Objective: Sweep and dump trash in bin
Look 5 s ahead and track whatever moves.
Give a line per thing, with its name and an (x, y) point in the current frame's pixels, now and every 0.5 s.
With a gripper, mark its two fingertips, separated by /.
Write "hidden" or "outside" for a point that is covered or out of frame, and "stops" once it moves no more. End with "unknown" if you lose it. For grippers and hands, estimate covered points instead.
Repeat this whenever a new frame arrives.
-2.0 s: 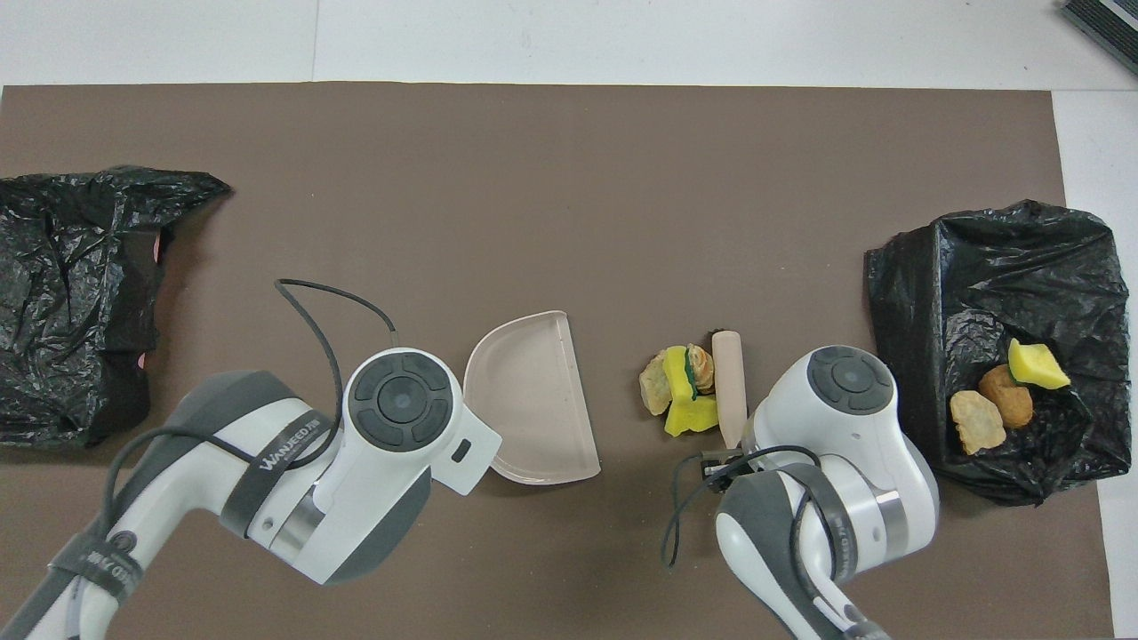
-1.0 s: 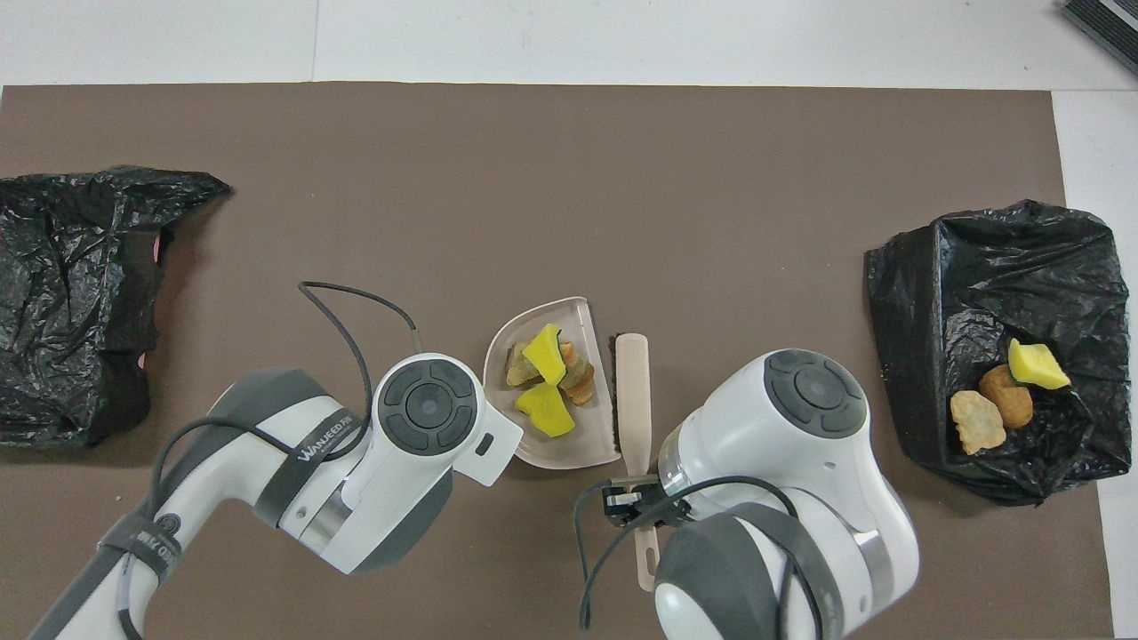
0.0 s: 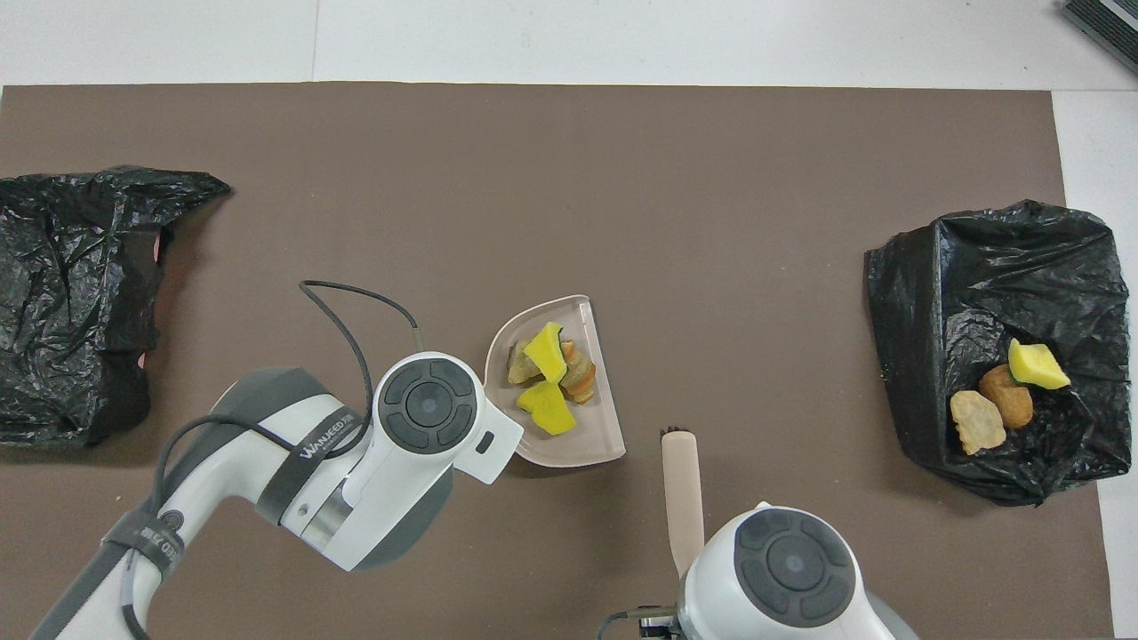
beige dustpan: (535, 389) (531, 385) (522, 375) (487, 336) (424, 283) (298, 252) (163, 266) (54, 289) hidden hidden hidden
beige hand brush: (686, 551) (686, 551) (685, 551) (667, 547) (603, 539) stops
yellow-green sponge piece: (544, 352) (542, 348) (534, 338) (494, 301) (427, 242) (301, 212) (164, 227) (50, 248) hidden hidden (18, 279)
yellow sponge piece: (546, 409) (544, 403) (536, 394) (498, 359) (436, 310) (314, 283) (182, 297) (66, 317) hidden hidden hidden
small striped croissant: (576, 372) (574, 367) (566, 358) (530, 321) (470, 267) (346, 237) (213, 252) (103, 274) (47, 293) (23, 301) hidden
tan nugget piece: (525, 364) (522, 360) (515, 351) (478, 316) (415, 260) (293, 233) (163, 244) (52, 264) hidden hidden (55, 292)
robot's left gripper: (438, 422)/(434, 399) (436, 417)/(432, 395) (429, 408)/(425, 386) (387, 365)/(385, 343) (309, 312)/(308, 288) (176, 289)/(174, 264) (33, 302)/(32, 276) outside outside outside outside
robot's right gripper: (705, 631)/(682, 632) (702, 629)/(680, 629) (701, 629)/(679, 629) (677, 621)/(656, 622) (614, 610)/(595, 611) (611, 611)/(592, 612) (623, 609)/(579, 611) (624, 570)/(553, 570) (716, 436)/(644, 431) (859, 347)/(781, 331) (1010, 333)/(921, 316)

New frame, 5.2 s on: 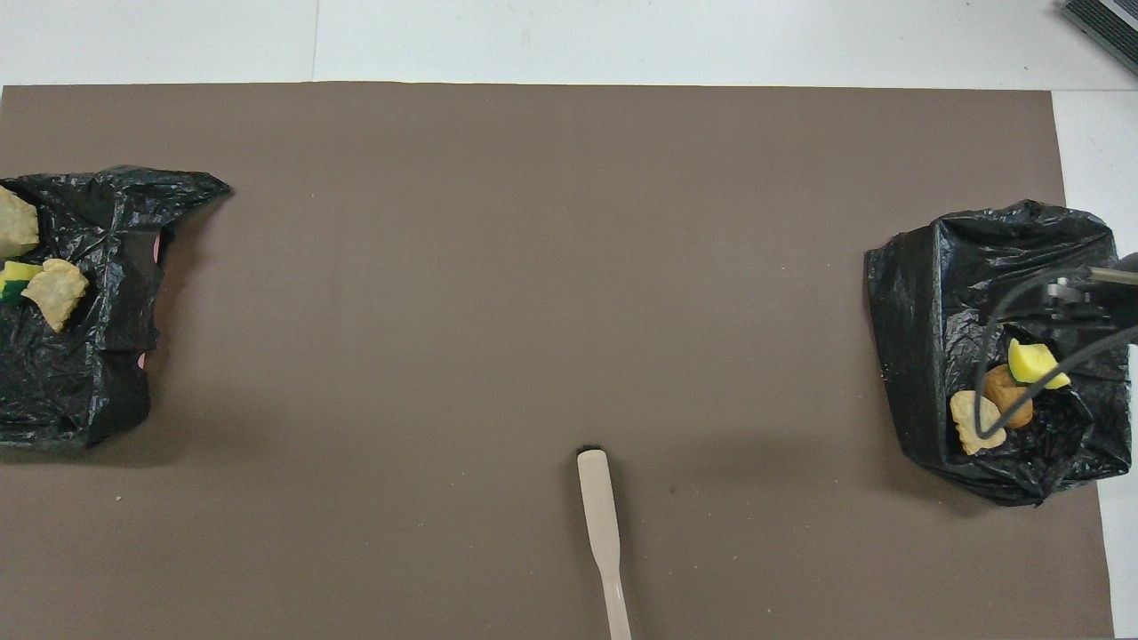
beige dustpan: hidden hidden (36, 261) (143, 270) (294, 286) (438, 300) (535, 297) (569, 299) (590, 304) stops
robot's left gripper: outside outside outside outside (172, 331)/(163, 303) (357, 384)/(339, 365) (483, 396)/(462, 385) (549, 397)/(527, 391) (600, 392)/(567, 387) (527, 310)/(457, 300) (407, 260)/(334, 250)
robot's right gripper: (1073, 329)/(980, 313) outside/(1072, 335) outside/(1059, 337) outside/(1056, 337) outside/(1041, 324) outside/(1040, 315) stops

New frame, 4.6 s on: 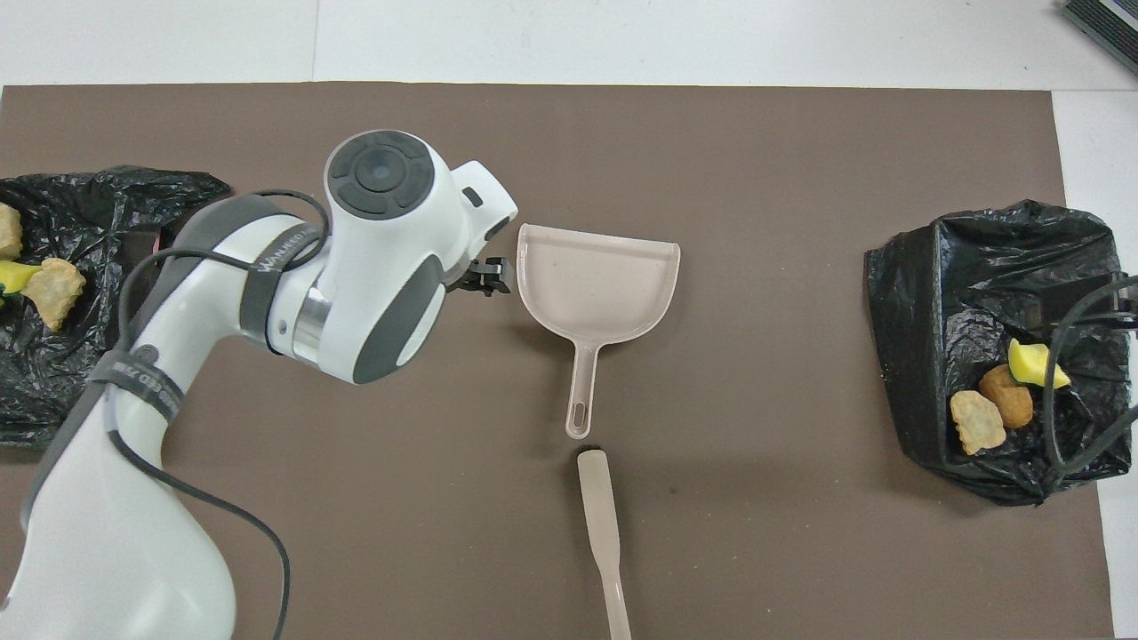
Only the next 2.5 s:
robot's left gripper: (488, 287)/(417, 281) (363, 252)/(288, 241) (195, 242)/(109, 232) (103, 285)/(3, 286) (112, 291)/(11, 293) (118, 293)/(18, 294)

